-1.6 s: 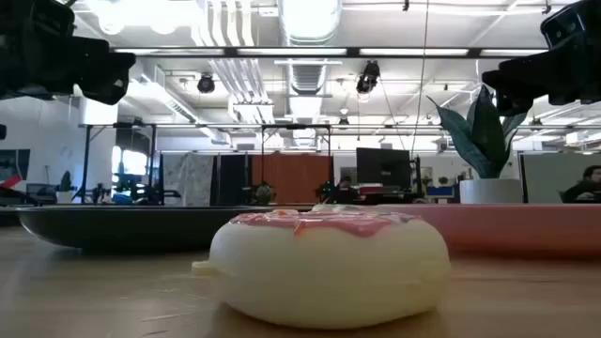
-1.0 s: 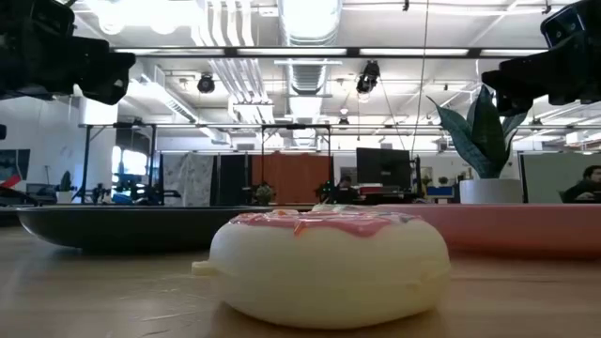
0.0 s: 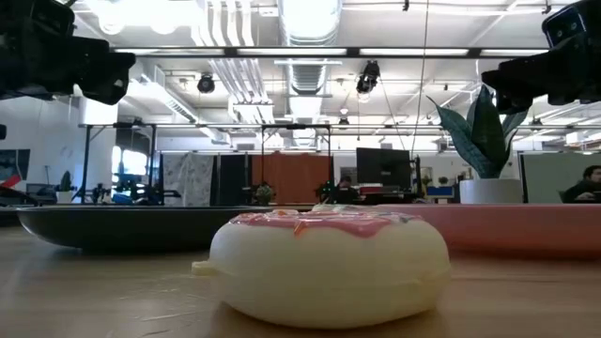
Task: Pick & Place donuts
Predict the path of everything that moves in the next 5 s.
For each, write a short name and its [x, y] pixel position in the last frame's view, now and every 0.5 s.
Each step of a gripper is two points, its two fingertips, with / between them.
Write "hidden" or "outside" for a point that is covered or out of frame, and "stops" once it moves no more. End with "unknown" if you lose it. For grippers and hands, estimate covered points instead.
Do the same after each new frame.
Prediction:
large purple-drizzled donut: hidden hidden hidden hidden hidden hidden hidden hidden hidden [402, 183] [448, 195]
robot's right gripper: [496, 72]/[483, 78] [501, 61]/[485, 66] [461, 95]/[462, 107] [448, 83]/[448, 95] [412, 159]/[426, 174] [366, 193]/[391, 206] [359, 205]/[384, 213] [359, 217]/[384, 223] [357, 202]/[360, 203] [445, 182]/[445, 182] [447, 197]/[452, 198]

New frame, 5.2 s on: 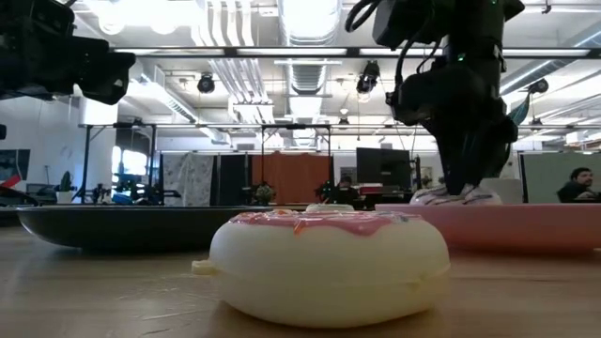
large green-frosted donut: [331, 213] [331, 213] [331, 213] [331, 213] [332, 212] [367, 175] [477, 164] [565, 184] [569, 198] [573, 212] [573, 212]
robot's right gripper: [454, 196]/[464, 198] [396, 149]/[413, 152] [341, 182]/[361, 188] [327, 208]/[347, 210] [338, 213]/[348, 214] [352, 170]/[353, 170] [503, 143]/[503, 143] [581, 201]/[583, 201] [550, 175]/[577, 179] [412, 102]/[404, 122] [352, 140]/[318, 152]

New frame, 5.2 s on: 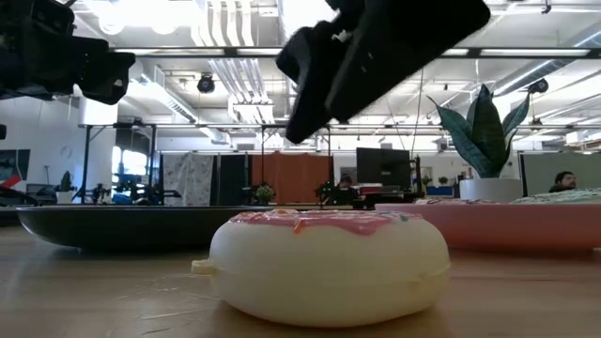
large pink-frosted donut: [329, 269] [329, 269] [324, 268] [319, 268] [370, 246] [457, 211] [490, 206] stops
large purple-drizzled donut: [456, 214] [456, 214] [456, 214] [456, 214] [455, 208] [452, 199] [453, 209] stops
robot's left gripper: [126, 68]/[106, 61] [126, 68]/[106, 61] [126, 68]/[106, 61] [126, 68]/[106, 61] [126, 68]/[106, 61] [126, 69]/[106, 61] [126, 68]/[106, 61] [118, 2]/outside outside [145, 118]/[154, 107] [145, 181]/[156, 175]
robot's right gripper: [341, 118]/[297, 139] [311, 204]/[267, 207] [293, 214]/[261, 214] [314, 242]/[275, 250] [324, 219]/[319, 219] [461, 174]/[461, 174] [472, 177]/[466, 182] [386, 123]/[396, 131] [363, 120]/[377, 129] [355, 124]/[370, 132] [348, 124]/[364, 131]

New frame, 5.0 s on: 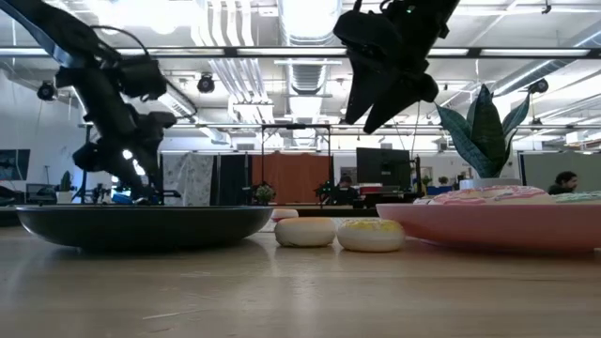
small red-frosted donut: hidden hidden [158, 198] [145, 168] [121, 197] [106, 216] hidden hidden hidden hidden hidden
robot's left gripper: [145, 181]/[156, 175] [145, 205]/[155, 199] [153, 202]/[154, 201] [155, 151]/[155, 151] [126, 193]/[125, 192] [122, 170]/[120, 162] [150, 117]/[151, 107] [117, 119]/[121, 113] [114, 126]/[120, 120] [113, 133]/[118, 129] [113, 133]/[119, 129]
robot's right gripper: [348, 124]/[364, 131] [347, 125]/[363, 132] [353, 133]/[368, 139] [352, 139]/[368, 145] [350, 138]/[365, 144] [349, 136]/[364, 143] [292, 132]/[310, 146] [278, 178]/[286, 175] [273, 197]/[280, 197] [278, 210]/[284, 209] [284, 220]/[287, 218]

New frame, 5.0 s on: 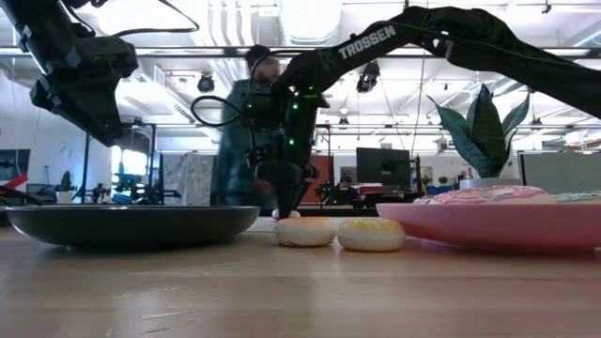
small dark-pink-frosted donut: [286, 216] [245, 123] hidden hidden hidden hidden hidden [203, 10] [206, 66] [192, 152] [189, 199]
robot's left gripper: [113, 133]/[119, 129] [130, 125]/[136, 120] [162, 28]/[171, 26] outside outside outside outside outside [205, 41]/[205, 42] [174, 144]/[174, 144] [179, 189]/[179, 190]
robot's right gripper: [284, 220]/[287, 218] [253, 153]/[253, 153] outside outside outside outside outside outside/[250, 4] outside/[348, 11] [360, 7]/[379, 19] [378, 12]/[394, 27]

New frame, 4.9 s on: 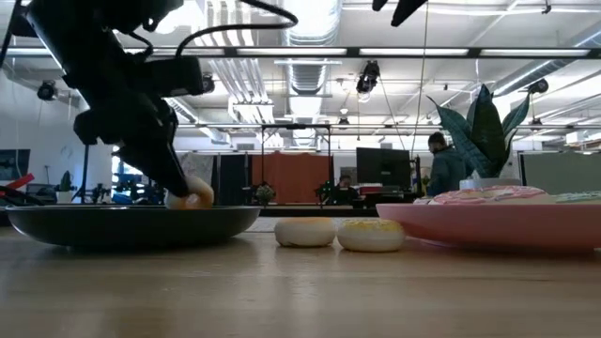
small yellow-frosted donut: [371, 236] [371, 236] [371, 236] [371, 236] [371, 236] [371, 236] [371, 236] [357, 224] [255, 152] [207, 170] [192, 207]
robot's left gripper: [181, 182]/[181, 183] [180, 193]/[179, 194] [167, 166]/[163, 166] [178, 90]/[177, 81] [135, 74]/[132, 63] [134, 82]/[130, 72] [135, 82]/[131, 73] [136, 82]/[132, 73] [132, 81]/[129, 72] [93, 72]/[88, 60] [94, 61]/[90, 49]
robot's right gripper: [376, 12]/[392, 25] [408, 16]/[423, 36] [424, 17]/[430, 39] [423, 82]/[411, 96] [470, 111]/[411, 132] [381, 200]/[367, 193] [376, 238]/[367, 227] [364, 244]/[363, 242] [254, 124]/[254, 125] [196, 205]/[196, 205] [187, 211]/[188, 211]

